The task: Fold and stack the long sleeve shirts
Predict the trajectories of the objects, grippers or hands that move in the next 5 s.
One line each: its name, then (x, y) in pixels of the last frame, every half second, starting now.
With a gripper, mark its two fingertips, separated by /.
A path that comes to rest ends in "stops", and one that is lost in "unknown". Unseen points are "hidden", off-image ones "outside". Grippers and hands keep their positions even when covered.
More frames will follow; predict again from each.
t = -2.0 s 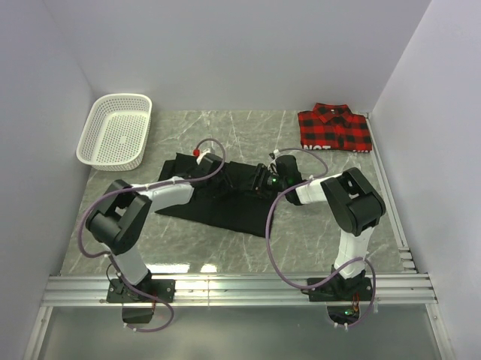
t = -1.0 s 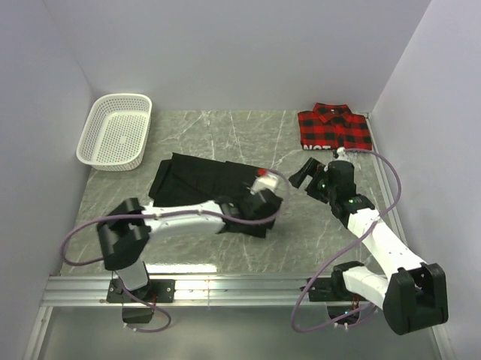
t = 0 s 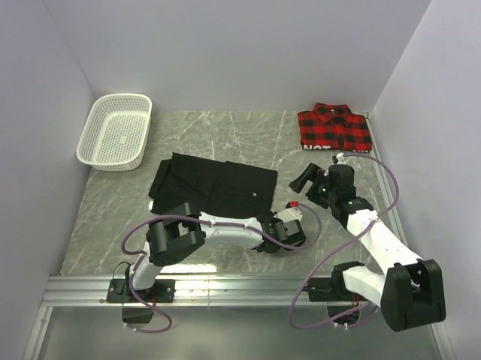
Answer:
black long sleeve shirt: (214, 195) (212, 194) (214, 195) (219, 195) (230, 191) (246, 187) (247, 186) (244, 186) stops
robot's left gripper: (261, 229)/(262, 230) (257, 227)/(257, 227) (262, 224)/(262, 224) (263, 216)/(280, 225) (216, 188)/(238, 189) (189, 199)/(206, 192) (197, 202)/(208, 197) (213, 198)/(216, 196) (216, 199)/(216, 199) stops
robot's right gripper: (291, 184)/(309, 195) (277, 190)/(290, 202) (256, 189)/(264, 201) (256, 195)/(256, 195) (271, 187)/(271, 187) (287, 173)/(287, 172) (288, 160)/(289, 160) (282, 155)/(283, 154) (263, 167)/(264, 167) (246, 176)/(247, 175) (236, 188)/(241, 181)

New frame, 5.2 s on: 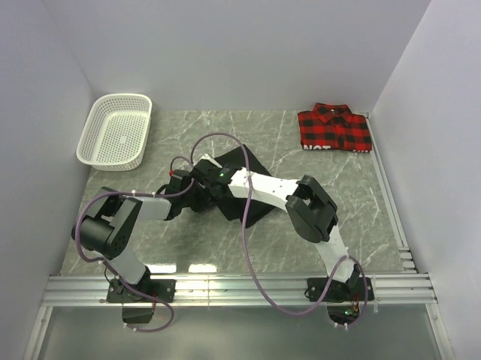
robot's left gripper: (218, 202)/(218, 202) (216, 203)/(216, 203) (198, 198)/(207, 188) (217, 161)/(218, 160) (219, 182)/(219, 182) (218, 181)/(219, 181) (218, 182)/(218, 181) (213, 188)/(213, 188) (210, 191)/(211, 190) stops
robot's right gripper: (233, 190)/(238, 184) (220, 191)/(230, 183) (232, 181)/(244, 177) (223, 196)/(231, 196) (228, 223)/(236, 225) (237, 204)/(244, 205) (261, 195)/(266, 199) (266, 196)/(270, 200) (253, 207)/(258, 211) (252, 211)/(257, 213) (244, 229)/(249, 231)

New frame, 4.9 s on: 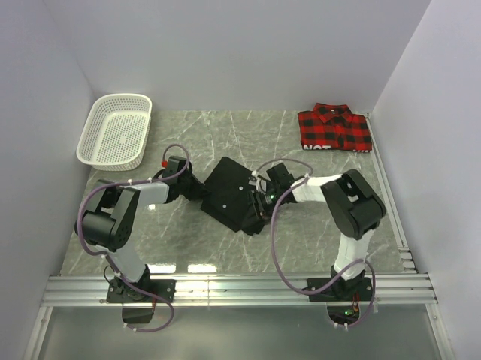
black long sleeve shirt: (240, 195) (240, 195) (240, 195) (238, 196) (234, 197) (230, 198) stops
robot's left gripper: (209, 192)/(209, 191) (210, 185)/(211, 185) (196, 187)/(209, 176) (203, 199)/(209, 194) (198, 173)/(208, 168) (199, 168)/(216, 162) (214, 226)/(221, 223) (220, 229)/(224, 227) stops
robot's right gripper: (242, 226)/(247, 227) (246, 228)/(251, 229) (272, 168)/(284, 170) (277, 189)/(285, 191) (256, 222)/(258, 222) (252, 181)/(260, 183) (235, 181)/(240, 185) (233, 182)/(237, 185) (226, 175)/(231, 179) (228, 161)/(232, 165) (236, 162)/(240, 167)

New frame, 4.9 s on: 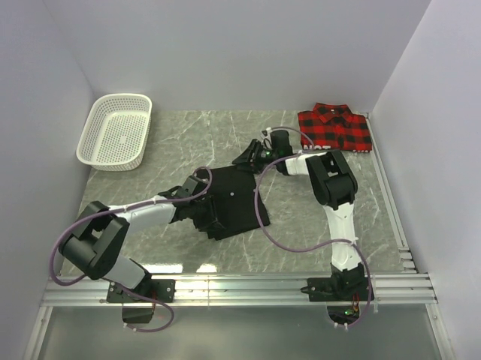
black long sleeve shirt: (230, 202) (229, 201) (225, 200) (221, 198) (218, 197) (215, 195) (215, 195) (214, 196) (212, 196) (212, 197) (216, 201)
robot's left gripper: (218, 230)/(225, 227) (204, 216)/(221, 209) (197, 204)/(209, 198) (199, 171)/(215, 165) (200, 165)/(223, 163) (238, 198)/(253, 211) (245, 206)/(249, 211) (246, 209)/(246, 209) (243, 203)/(243, 203) (243, 207)/(243, 207) (227, 187)/(245, 193)
robot's right gripper: (233, 163)/(238, 167) (253, 169)/(260, 173) (247, 205)/(255, 207) (212, 228)/(220, 228) (265, 192)/(284, 196) (295, 185)/(315, 194) (297, 185)/(315, 196) (276, 188)/(288, 200) (239, 189)/(249, 201) (225, 190)/(231, 197) (233, 197)/(233, 197)

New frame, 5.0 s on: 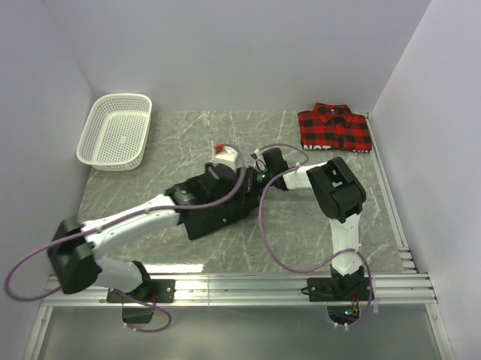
black long sleeve shirt: (216, 201) (262, 170) (263, 175) (263, 179) (264, 182) stops
robot's left gripper: (223, 184)/(243, 189) (152, 167)/(179, 160) (145, 172)/(172, 165) (136, 173)/(163, 164) (131, 173)/(157, 162) (133, 172)/(158, 161) (173, 168)/(190, 158) (211, 184)/(223, 176) (218, 187)/(224, 183) (224, 187)/(224, 186) (225, 187)/(225, 187)
robot's right gripper: (234, 197)/(234, 197) (279, 163)/(279, 163) (326, 124)/(326, 124) (277, 171)/(277, 171) (245, 199)/(247, 189) (220, 210)/(229, 196) (253, 193)/(265, 188) (236, 175)/(245, 172) (229, 174)/(237, 171) (221, 173)/(230, 169) (227, 178)/(232, 175)

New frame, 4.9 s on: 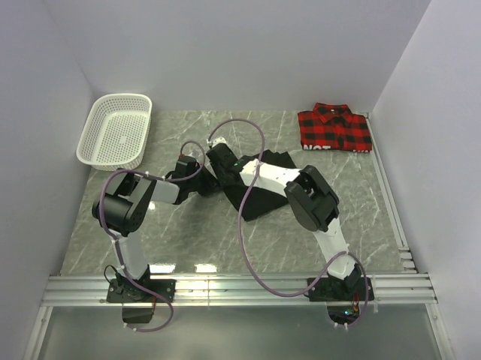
robot's left gripper: (225, 187)/(225, 187) (225, 187)/(225, 187) (225, 187)/(225, 187) (223, 188)/(226, 186) (208, 193)/(218, 185) (233, 164)/(234, 163) (231, 188)/(231, 188) (219, 185)/(226, 180) (243, 189)/(259, 193) (247, 215)/(255, 221) (251, 218)/(251, 218)
robot's right gripper: (225, 179)/(232, 175) (230, 178)/(230, 178) (225, 180)/(225, 180) (219, 178)/(230, 173) (244, 168)/(256, 167) (236, 194)/(243, 196) (240, 215)/(246, 218) (250, 207)/(258, 209) (280, 193)/(295, 205) (285, 196)/(296, 210) (280, 199)/(288, 215)

